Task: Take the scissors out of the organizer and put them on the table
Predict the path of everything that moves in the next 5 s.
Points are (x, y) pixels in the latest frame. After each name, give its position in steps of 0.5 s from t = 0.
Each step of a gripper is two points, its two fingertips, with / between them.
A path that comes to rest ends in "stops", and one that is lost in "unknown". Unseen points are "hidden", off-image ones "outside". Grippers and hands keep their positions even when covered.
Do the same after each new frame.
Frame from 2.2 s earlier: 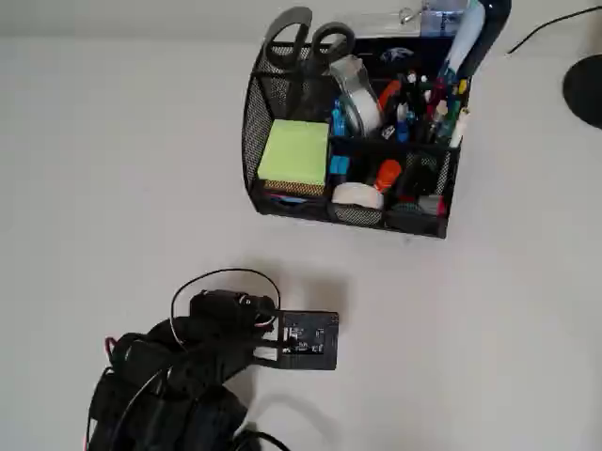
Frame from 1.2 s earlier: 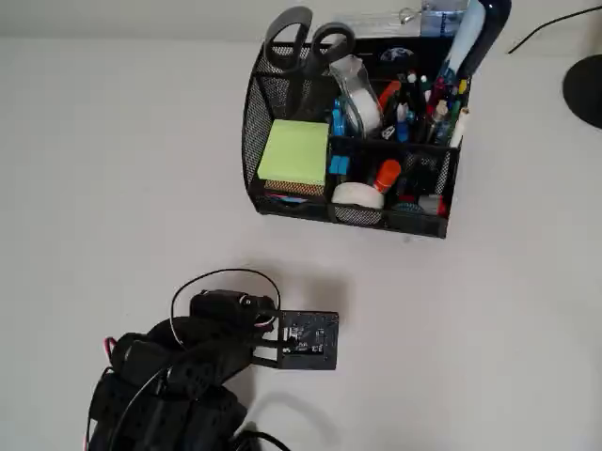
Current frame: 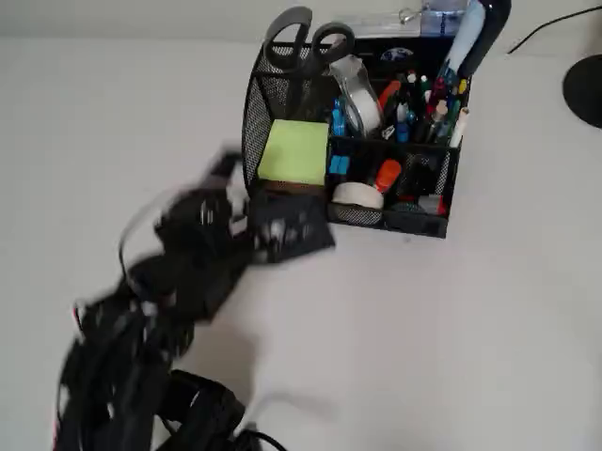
gray-handled scissors: (303, 56) (303, 56) (304, 54) (306, 51) (307, 46) (292, 27) (253, 57) (235, 175) (280, 267) (280, 277) (280, 287)
clear tape dispenser: (357, 96) (357, 96) (357, 96) (357, 96) (354, 96) (348, 99) stops
black robot gripper: (231, 151)/(227, 163) (236, 16)/(233, 40) (264, 1)/(263, 29) (290, 6)/(286, 27) (289, 8)/(284, 19) (284, 2)/(280, 11) outside (190, 110)/(200, 124) (266, 219)/(269, 234) (278, 223)/(271, 256) (290, 227)/(273, 277)

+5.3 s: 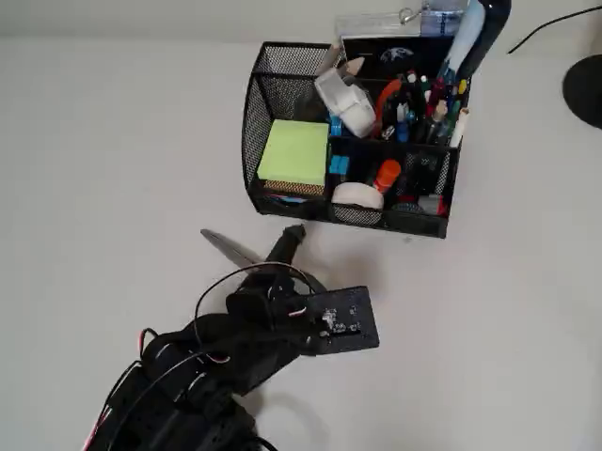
gray-handled scissors: (280, 293) (277, 308) (276, 317) stops
black robot gripper: (297, 229)/(275, 289) (278, 254)/(266, 301) (265, 272)/(257, 309) (252, 307)/(245, 319) (252, 314)/(245, 322) stops

